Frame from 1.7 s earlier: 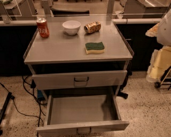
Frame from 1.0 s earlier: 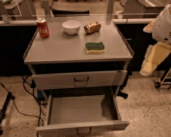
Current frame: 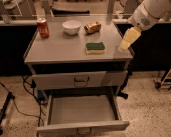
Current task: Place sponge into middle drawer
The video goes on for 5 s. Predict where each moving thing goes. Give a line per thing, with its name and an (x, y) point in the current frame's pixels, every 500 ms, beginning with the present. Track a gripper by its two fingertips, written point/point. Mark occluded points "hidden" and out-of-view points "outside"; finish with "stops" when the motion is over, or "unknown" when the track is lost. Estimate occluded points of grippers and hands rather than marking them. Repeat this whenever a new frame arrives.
robot gripper: (121, 50)/(122, 44) (116, 45)/(117, 39) (114, 46)/(114, 40) (110, 50)/(111, 44) (106, 53)/(107, 46) (102, 55)/(103, 47) (98, 56)/(99, 48) (95, 55)/(96, 47) (93, 53)/(95, 45) (93, 52)/(95, 44) (93, 51)/(95, 44)

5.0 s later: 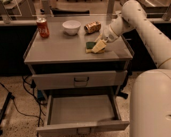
green and yellow sponge: (95, 47) (99, 53) (102, 58) (104, 62) (106, 63) (109, 71) (109, 81) (107, 88) (107, 90) (106, 94) (102, 98)
robot gripper: (93, 51)/(95, 44) (97, 57)/(98, 49) (100, 62)/(101, 53) (103, 66)/(103, 56) (104, 68)/(105, 58) (108, 77)/(108, 65) (108, 86)/(108, 75) (106, 93)/(106, 81) (106, 95)/(106, 83) (105, 99)/(105, 87) (102, 103)/(102, 92)

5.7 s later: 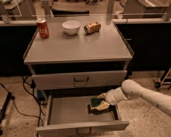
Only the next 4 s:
green and yellow sponge: (98, 104) (96, 105) (94, 106) (91, 108) (89, 109) stops
robot gripper: (97, 108)/(98, 98) (96, 110)/(96, 100) (94, 111)/(94, 101) (91, 112)/(91, 102) (88, 113)/(89, 103) (88, 114)/(88, 103) (88, 114)/(88, 104) (89, 117)/(89, 100) (90, 120)/(90, 96)

